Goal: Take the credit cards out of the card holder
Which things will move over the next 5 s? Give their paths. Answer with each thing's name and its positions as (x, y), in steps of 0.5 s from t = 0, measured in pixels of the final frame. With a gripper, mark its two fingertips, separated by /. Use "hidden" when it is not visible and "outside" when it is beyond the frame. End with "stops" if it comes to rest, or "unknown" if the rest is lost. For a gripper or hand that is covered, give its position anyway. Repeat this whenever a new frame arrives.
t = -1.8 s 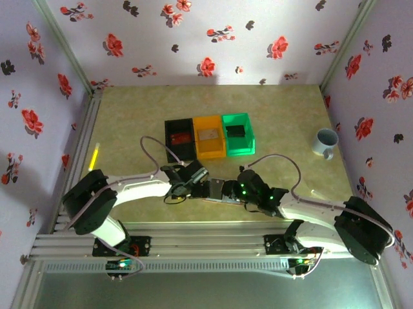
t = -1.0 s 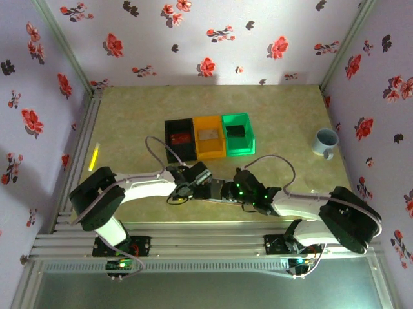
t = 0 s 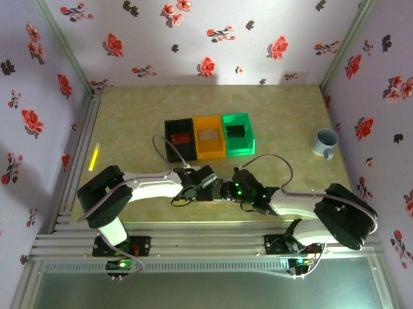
black credit card: (217, 189) (217, 188) (218, 188) (220, 186) (224, 184) (229, 182) (227, 184) (219, 186) (215, 187) (212, 188) (212, 188)
robot's left gripper: (184, 196)/(207, 195) (184, 196)/(207, 195) (185, 196)/(207, 195) (185, 196)/(207, 195) (185, 196)/(207, 195) (185, 195)/(208, 195) (185, 181)/(206, 179) (190, 184)/(207, 182) (205, 183)/(216, 182) (208, 183)/(214, 183) (209, 183)/(211, 183)
robot's right gripper: (221, 189)/(223, 190) (220, 188)/(221, 189) (220, 188)/(220, 188) (223, 187)/(223, 187) (228, 186)/(228, 186) (235, 183)/(235, 183) (235, 185)/(235, 185) (226, 186)/(226, 186) (221, 187)/(221, 187) stops

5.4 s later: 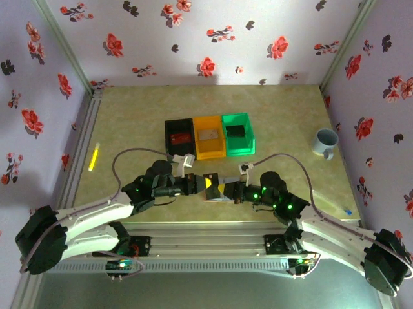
black credit card: (212, 186) (209, 182) (208, 179) (211, 178) (211, 178) (213, 183) (215, 187) (215, 192) (212, 197) (208, 202) (207, 196)
robot's left gripper: (211, 183)/(211, 183) (205, 180)/(205, 180) (206, 177)/(206, 177) (208, 175)/(208, 175) (208, 174)/(208, 174) (205, 176)/(208, 173) (188, 172)/(195, 172) (197, 189)/(204, 193) (203, 196)/(205, 198) (203, 199)/(203, 199) (200, 194)/(200, 194)
robot's right gripper: (220, 187)/(220, 187) (225, 184)/(230, 184) (218, 186)/(222, 186) (209, 185)/(211, 185) (211, 182)/(212, 182) (213, 181)/(213, 181) (224, 180)/(224, 180) (217, 202)/(217, 202) (215, 206)/(215, 206) (218, 206)/(220, 202) (223, 205)/(225, 200)

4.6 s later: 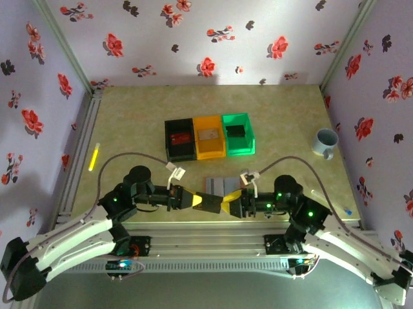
black credit card: (208, 203) (207, 194) (208, 192) (209, 191) (212, 187) (220, 178) (227, 160) (235, 143) (239, 131) (237, 129) (235, 127)
robot's left gripper: (201, 199)/(201, 199) (200, 192)/(200, 192) (200, 189)/(200, 189) (201, 189)/(201, 189) (198, 183)/(200, 186) (156, 136)/(171, 142) (127, 149)/(151, 146) (119, 150)/(144, 146) stops
robot's right gripper: (222, 204)/(224, 200) (222, 203)/(223, 199) (222, 196)/(222, 192) (220, 193)/(220, 192) (220, 192)/(220, 192) (230, 181)/(230, 181) (246, 156)/(246, 156) (250, 138)/(250, 138) (246, 127)/(246, 127) (240, 124)/(240, 124) (236, 126)/(236, 126)

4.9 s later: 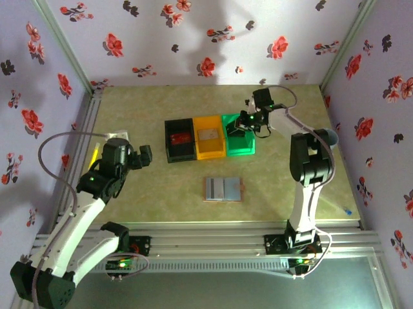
robot's left gripper: (119, 152)/(144, 148) (119, 152)/(144, 148) (119, 152)/(145, 149) (119, 152)/(145, 149) (119, 153)/(145, 149) (134, 155)/(158, 156) (151, 159)/(175, 161) (171, 180)/(194, 178) (190, 185)/(212, 182) (201, 187)/(222, 182) (208, 188)/(228, 183)
robot's right gripper: (237, 126)/(237, 126) (236, 126)/(236, 126) (235, 126)/(236, 127) (235, 124)/(238, 125) (237, 122)/(240, 123) (235, 133)/(239, 134) (238, 182)/(241, 183) (240, 190)/(243, 190) (239, 189)/(240, 189) (237, 191)/(238, 191) (236, 191)/(238, 192)

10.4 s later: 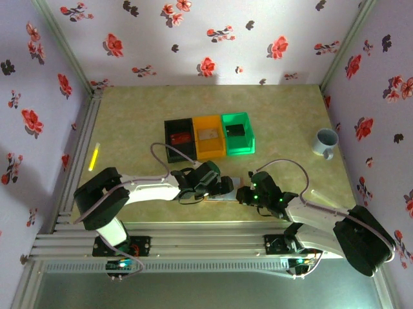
robot's left gripper: (209, 192)/(230, 187) (209, 193)/(230, 188) (209, 193)/(230, 188) (210, 192)/(231, 188) (213, 190)/(233, 186) (215, 189)/(236, 184) (220, 186)/(240, 181) (223, 186)/(243, 182) (228, 183)/(248, 178) (222, 183)/(242, 177) (219, 185)/(233, 181)
robot's right gripper: (237, 194)/(238, 194) (237, 194)/(238, 194) (237, 194)/(238, 194) (237, 194)/(238, 194) (237, 194)/(238, 194) (237, 194)/(238, 194) (238, 193)/(239, 193) (241, 192)/(244, 193) (242, 193)/(248, 194) (244, 194)/(248, 194) (242, 194)/(244, 194)

